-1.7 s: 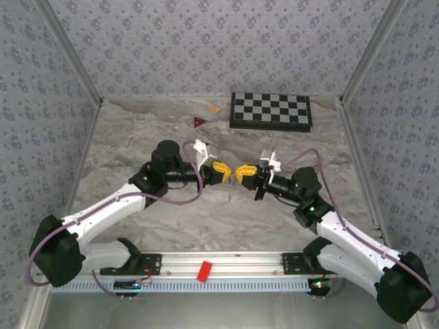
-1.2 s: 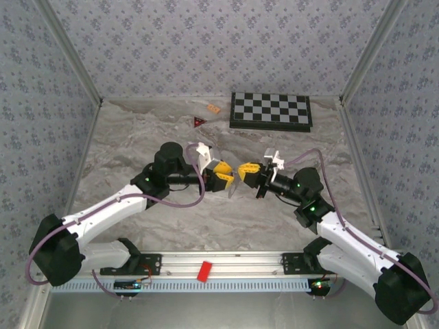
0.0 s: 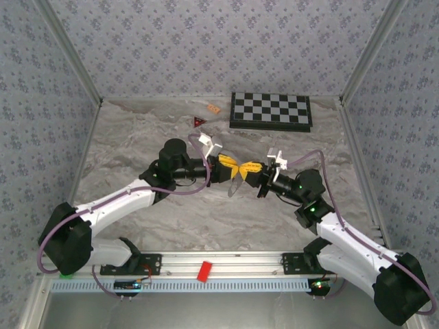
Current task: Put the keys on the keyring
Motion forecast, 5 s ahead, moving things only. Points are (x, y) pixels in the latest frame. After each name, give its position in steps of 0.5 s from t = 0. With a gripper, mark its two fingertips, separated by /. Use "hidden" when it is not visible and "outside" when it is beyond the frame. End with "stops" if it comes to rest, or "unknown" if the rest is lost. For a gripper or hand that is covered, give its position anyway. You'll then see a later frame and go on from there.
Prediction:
metal keyring tag with small rings: (235, 183) (233, 184) (230, 185) (228, 186) (224, 191) (223, 191) (224, 192) (224, 192) (225, 188) (224, 180) (222, 178)
black-headed key: (232, 178) (230, 179) (228, 181) (226, 182) (222, 187) (221, 188) (221, 188) (220, 188) (221, 182) (222, 171) (222, 170)
robot's left gripper: (236, 163)/(238, 168) (237, 167)/(237, 167) (230, 169)/(230, 169) (229, 173)/(229, 173) (225, 178)/(225, 178) (225, 177)/(225, 177) (225, 177)/(225, 177) (224, 178)/(224, 178) (220, 170)/(223, 177) (215, 166)/(219, 174) (215, 165)/(219, 173)
robot's right gripper: (241, 168)/(241, 168) (240, 168)/(241, 167) (242, 169)/(245, 165) (241, 165)/(245, 161) (235, 169)/(238, 166) (226, 176)/(228, 173) (227, 178)/(228, 176) (227, 180)/(227, 180) (228, 180)/(228, 180) (230, 168)/(230, 168) (229, 164)/(229, 164)

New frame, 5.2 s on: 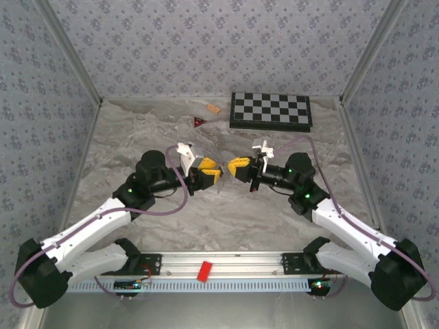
black-headed key: (222, 170) (221, 172) (224, 173) (222, 173) (221, 173) (221, 174) (222, 176) (219, 180) stops
robot's left gripper: (215, 164)/(219, 171) (220, 165)/(221, 166) (222, 167)/(223, 168) (220, 164)/(224, 171) (220, 160)/(224, 167) (225, 163)/(225, 164) (225, 165)/(225, 165) (223, 170)/(224, 170) stops
robot's right gripper: (229, 165)/(229, 165) (229, 165)/(229, 165) (229, 165)/(229, 165) (229, 164)/(229, 164) (228, 164)/(228, 164) (228, 165)/(228, 165) (229, 168)/(230, 166) (231, 167)/(234, 162) (225, 171)/(228, 166) (225, 175)/(227, 171) (225, 180)/(226, 177)

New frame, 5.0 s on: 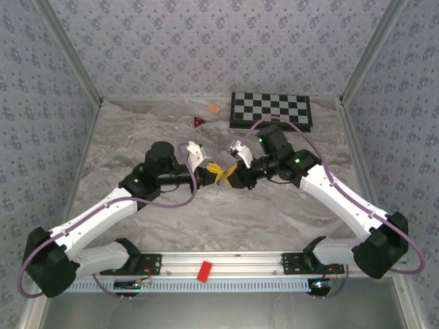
metal keyring tag with small rings: (221, 182) (223, 189) (222, 186) (222, 184) (224, 182) (222, 177) (226, 180) (226, 178) (226, 175) (226, 173) (226, 177)
black-headed key: (218, 182) (219, 182) (218, 182) (219, 180) (222, 174) (222, 167) (222, 165) (222, 167) (222, 169) (222, 171) (222, 174)
robot's left gripper: (222, 171)/(222, 172) (222, 172)/(223, 172) (223, 173)/(223, 173) (221, 172)/(222, 173) (216, 161)/(219, 169) (219, 162)/(222, 168) (221, 166)/(222, 166) (225, 169)/(226, 172) (216, 158)/(219, 164) (222, 158)/(223, 161) (224, 160)/(224, 160)
robot's right gripper: (225, 180)/(226, 177) (227, 177)/(228, 174) (224, 176)/(225, 173) (224, 174)/(224, 174) (228, 170)/(228, 170) (227, 162)/(227, 162) stops

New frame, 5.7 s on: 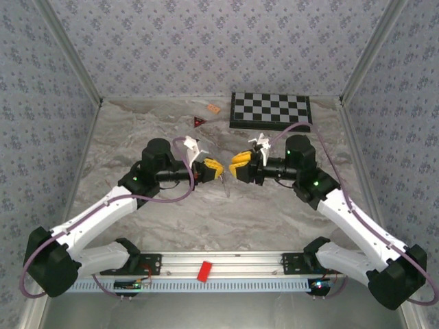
metal keyring tag with small rings: (226, 183) (224, 188) (226, 189) (225, 188) (224, 183) (223, 178) (225, 175) (229, 175) (228, 173) (224, 172) (223, 174)
black-headed key: (221, 178) (222, 182) (221, 184) (220, 182) (220, 175) (220, 169) (220, 166) (221, 167) (223, 167) (220, 167) (219, 168)
robot's left gripper: (222, 168)/(222, 168) (222, 172)/(222, 172) (222, 175)/(222, 175) (222, 175)/(222, 176) (215, 160)/(219, 168) (213, 156)/(217, 163) (217, 158)/(218, 161) (220, 161)/(220, 161) (218, 163)/(220, 167) (218, 159)/(219, 163) (219, 156)/(221, 160)
robot's right gripper: (230, 167)/(232, 161) (229, 175)/(232, 169) (224, 178)/(226, 174) (224, 178)/(224, 178) (223, 174)/(223, 174) (224, 159)/(224, 159) (224, 158)/(224, 158) (224, 158)/(224, 158) (225, 157)/(225, 157) (224, 158)/(224, 158) (223, 160)/(223, 160)

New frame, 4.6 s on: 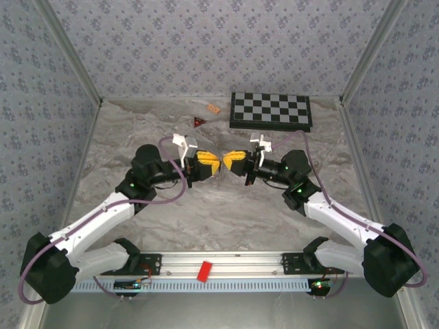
metal keyring tag with small rings: (223, 172) (223, 175) (222, 177) (222, 174) (223, 183) (223, 187) (223, 189) (221, 190) (220, 192) (221, 189) (221, 185)
black-headed key: (219, 167) (219, 169) (218, 171) (218, 174) (217, 180) (217, 182) (217, 184) (216, 186) (215, 188) (217, 184) (219, 178)
robot's left gripper: (217, 158)/(219, 162) (220, 158)/(221, 160) (220, 159)/(220, 160) (219, 164)/(219, 164) (219, 170)/(219, 171) (219, 173)/(219, 174) (219, 174)/(219, 175) (218, 177)/(218, 177) (218, 178)/(218, 179) (216, 177)/(216, 177) (214, 162)/(216, 171)
robot's right gripper: (224, 158)/(224, 158) (223, 160)/(223, 160) (222, 160)/(223, 159) (227, 163)/(230, 157) (225, 177)/(229, 169) (222, 174)/(224, 169) (221, 177)/(223, 173) (220, 179)/(220, 177) (219, 180)/(220, 178) (218, 177)/(218, 177) (223, 170)/(223, 170)

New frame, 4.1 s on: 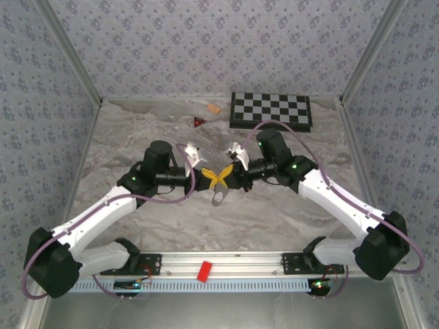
metal keyring tag with small rings: (220, 193) (221, 188) (222, 184) (222, 180) (225, 177) (227, 175) (230, 173) (230, 181) stops
black-headed key: (215, 188) (217, 183) (219, 177) (222, 171) (222, 168) (222, 164) (226, 171) stops
robot's left gripper: (218, 179)/(218, 179) (216, 176)/(216, 176) (213, 160)/(216, 169) (216, 159)/(220, 168) (219, 160)/(222, 166) (222, 164)/(222, 165) (224, 169)/(225, 171) (218, 161)/(220, 170) (221, 159)/(223, 164) (224, 157)/(225, 162) (225, 160)/(225, 160)
robot's right gripper: (219, 181)/(219, 179) (218, 177)/(218, 177) (224, 169)/(224, 169) (227, 161)/(227, 161) stops

